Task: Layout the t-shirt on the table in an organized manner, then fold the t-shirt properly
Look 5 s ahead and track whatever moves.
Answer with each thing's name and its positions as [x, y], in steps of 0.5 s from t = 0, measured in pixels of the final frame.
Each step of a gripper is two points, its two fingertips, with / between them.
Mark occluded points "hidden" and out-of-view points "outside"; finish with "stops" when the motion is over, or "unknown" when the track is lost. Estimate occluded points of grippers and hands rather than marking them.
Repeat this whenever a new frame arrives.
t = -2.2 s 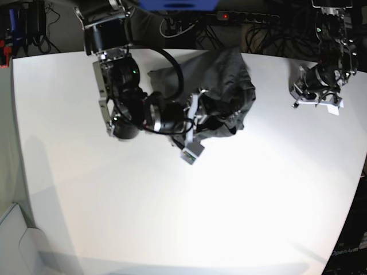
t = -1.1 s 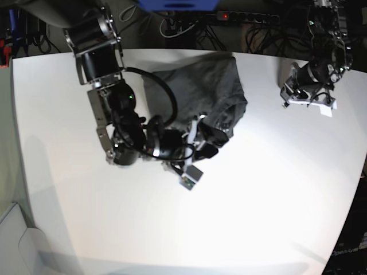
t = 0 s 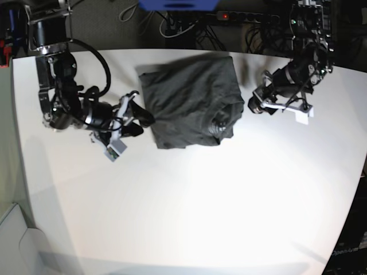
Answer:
dark grey t-shirt: [192, 102] [192, 102] [192, 102] [192, 102] [192, 102] [192, 102] [189, 107] [185, 110] [177, 116] [161, 124] [149, 126]
robot's left gripper: [262, 102]/[252, 111] [262, 102]/[252, 110] [249, 110]/[228, 122] [235, 109]/[215, 123] [241, 103]/[220, 117] [231, 104]/[208, 114] [226, 102]/[203, 111] [209, 111]/[207, 112] [203, 134]/[201, 132] [169, 149]/[167, 146] [146, 146]/[147, 144]
robot's right gripper: [153, 121]/[144, 130] [107, 129]/[100, 134] [76, 111]/[69, 113] [77, 114]/[70, 118] [77, 110]/[70, 113] [82, 109]/[75, 112] [81, 106]/[74, 110] [70, 108]/[63, 112] [31, 103]/[24, 105] [26, 94]/[19, 95] [27, 93]/[20, 94]

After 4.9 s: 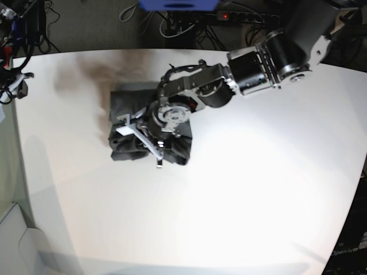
dark grey t-shirt: [150, 125] [145, 129] [145, 132] [145, 135] stops
robot's left gripper: [150, 146]/[150, 144] [145, 153]/[145, 144] [146, 194]/[144, 167] [226, 214]/[204, 193] [324, 139]/[323, 139] [286, 57]/[286, 57] [258, 20]/[258, 20] outside outside [237, 8]/[237, 8] [234, 8]/[234, 8]
robot's right gripper: [27, 93]/[20, 94] [28, 94]/[20, 95] [28, 95]/[21, 96] [61, 108]/[53, 111] [123, 136]/[120, 138] [114, 99]/[114, 100] [115, 36]/[114, 37] outside [136, 2]/[135, 2] [139, 18]/[139, 18] [128, 10]/[127, 10]

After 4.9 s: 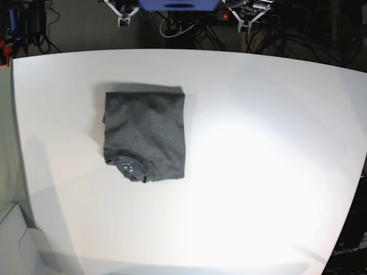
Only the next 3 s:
robot's left gripper: [237, 9]/[237, 9] [233, 11]/[233, 11] [233, 11]/[233, 11] [233, 11]/[233, 11] [229, 10]/[229, 10] stops

